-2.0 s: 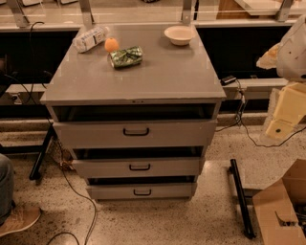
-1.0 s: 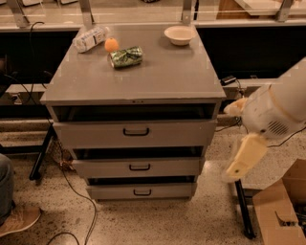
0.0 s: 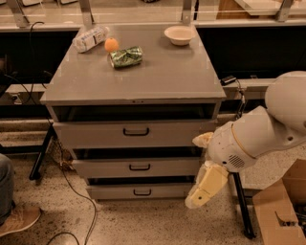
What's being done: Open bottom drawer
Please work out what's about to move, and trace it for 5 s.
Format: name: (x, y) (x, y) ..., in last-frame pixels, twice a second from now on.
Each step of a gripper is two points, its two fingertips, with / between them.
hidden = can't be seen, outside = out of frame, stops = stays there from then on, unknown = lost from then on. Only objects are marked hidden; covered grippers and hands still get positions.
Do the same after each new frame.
robot gripper with yellow fingers: (193, 141)/(188, 205) (191, 162)/(188, 221) (187, 174)/(186, 230) (183, 181)/(183, 234) (178, 188)/(181, 238) (170, 194)/(175, 240) (167, 196)/(172, 241) (169, 194)/(174, 239) (169, 192)/(174, 236) (169, 190)/(173, 233) (169, 187)/(173, 230)

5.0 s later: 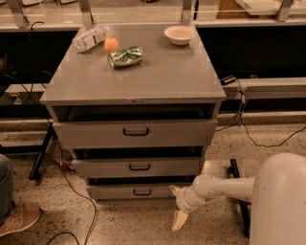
grey drawer with black handle: (142, 189) (142, 189) (142, 189) (142, 189) (142, 189) (142, 189) (142, 189) (142, 189) (142, 189) (142, 192) (142, 198)
robot gripper with yellow fingers: (169, 187)/(173, 230) (169, 185)/(173, 227) (168, 182)/(172, 223) (170, 184)/(173, 224) (171, 184)/(173, 223) (170, 180)/(171, 218) (170, 179)/(171, 217) (172, 179)/(172, 215) (172, 178)/(170, 207) (172, 186)/(172, 205) (174, 198)/(174, 208)

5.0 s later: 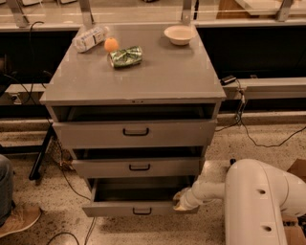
grey drawer with black handle: (142, 198) (141, 198) (142, 199) (142, 199) (142, 199) (142, 199) (142, 199) (142, 199) (142, 199) (142, 202) (142, 206)
robot gripper with yellow fingers: (174, 198)/(174, 208) (173, 200)/(173, 209) (172, 201)/(173, 210) (171, 202)/(172, 213) (170, 202)/(172, 221) (171, 197)/(173, 226) (171, 191)/(175, 232) (172, 194)/(173, 230) (172, 200)/(171, 224) (172, 206)/(172, 223) (173, 213)/(172, 228)

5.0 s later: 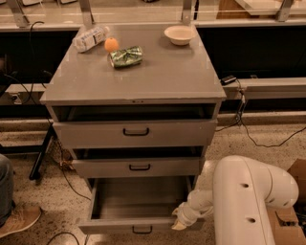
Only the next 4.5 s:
robot gripper with yellow fingers: (173, 213)/(172, 228) (173, 218)/(172, 232) (173, 223)/(173, 238) (173, 223)/(173, 238) (172, 223)/(171, 243) (173, 217)/(178, 243) (178, 211)/(184, 243) (194, 205)/(198, 243) (206, 201)/(209, 243) (212, 199)/(215, 243)

